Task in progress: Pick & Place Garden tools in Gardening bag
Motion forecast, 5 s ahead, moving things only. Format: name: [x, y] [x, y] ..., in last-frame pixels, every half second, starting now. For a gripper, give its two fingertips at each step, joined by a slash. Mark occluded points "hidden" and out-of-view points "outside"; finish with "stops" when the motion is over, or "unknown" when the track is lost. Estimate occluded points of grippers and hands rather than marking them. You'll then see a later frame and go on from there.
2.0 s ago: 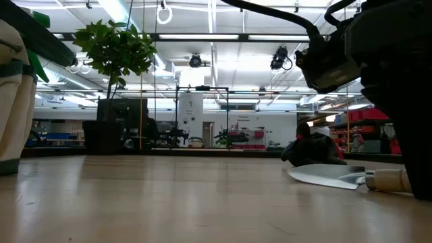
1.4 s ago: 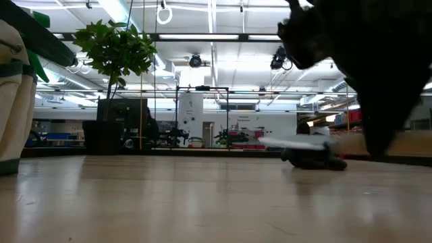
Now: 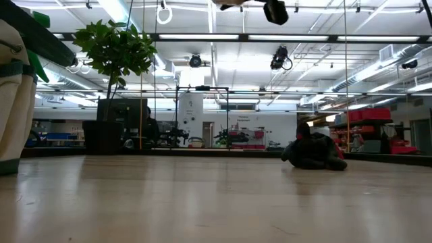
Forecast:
robot's right gripper: outside/[223, 6] outside outside outside outside outside stops

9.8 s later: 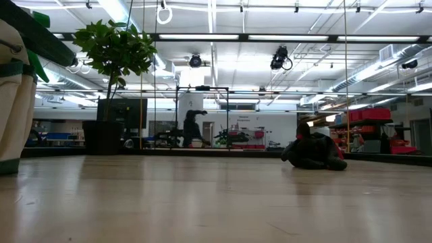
robot's right gripper: outside outside outside outside outside outside outside outside/[279, 4] [337, 16]/[325, 32] outside outside

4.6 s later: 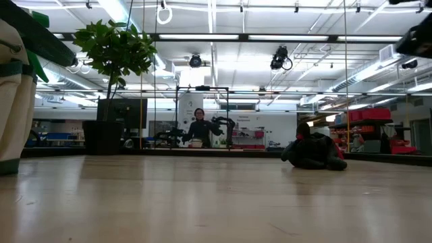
three-pronged hand rake: hidden hidden hidden hidden hidden hidden [398, 7] [368, 6] [318, 5] [267, 3] [243, 3]

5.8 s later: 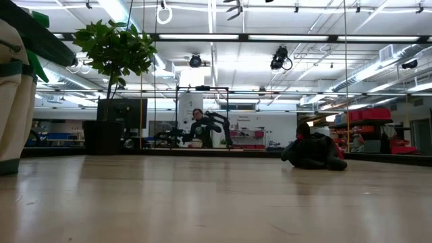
three-pronged hand rake: [234, 5] [234, 5] [235, 5] [236, 4] [236, 5] [236, 5] [236, 4] [226, 3] [220, 2] hidden hidden

